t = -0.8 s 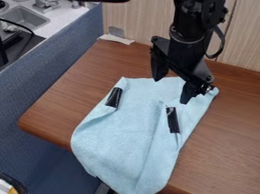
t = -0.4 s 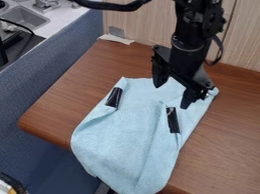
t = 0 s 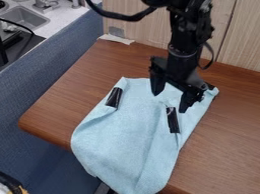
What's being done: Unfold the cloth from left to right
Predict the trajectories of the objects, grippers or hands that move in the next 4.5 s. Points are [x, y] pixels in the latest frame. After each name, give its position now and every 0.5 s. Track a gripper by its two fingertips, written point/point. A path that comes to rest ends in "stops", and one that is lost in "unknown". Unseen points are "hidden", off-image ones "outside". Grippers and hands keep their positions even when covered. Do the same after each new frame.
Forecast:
light blue cloth: [140, 129] [140, 129] [139, 129] [139, 129] [146, 131] [153, 132] [159, 134] [160, 134] stops
black robot gripper: [155, 95]/[181, 112] [156, 113]/[179, 125] [160, 119]/[167, 123] [163, 115]/[168, 118] [189, 121]/[195, 125] [216, 127]/[222, 131] [231, 142]/[237, 147] [228, 129]/[241, 142] [224, 116]/[244, 137] [222, 106]/[247, 132]

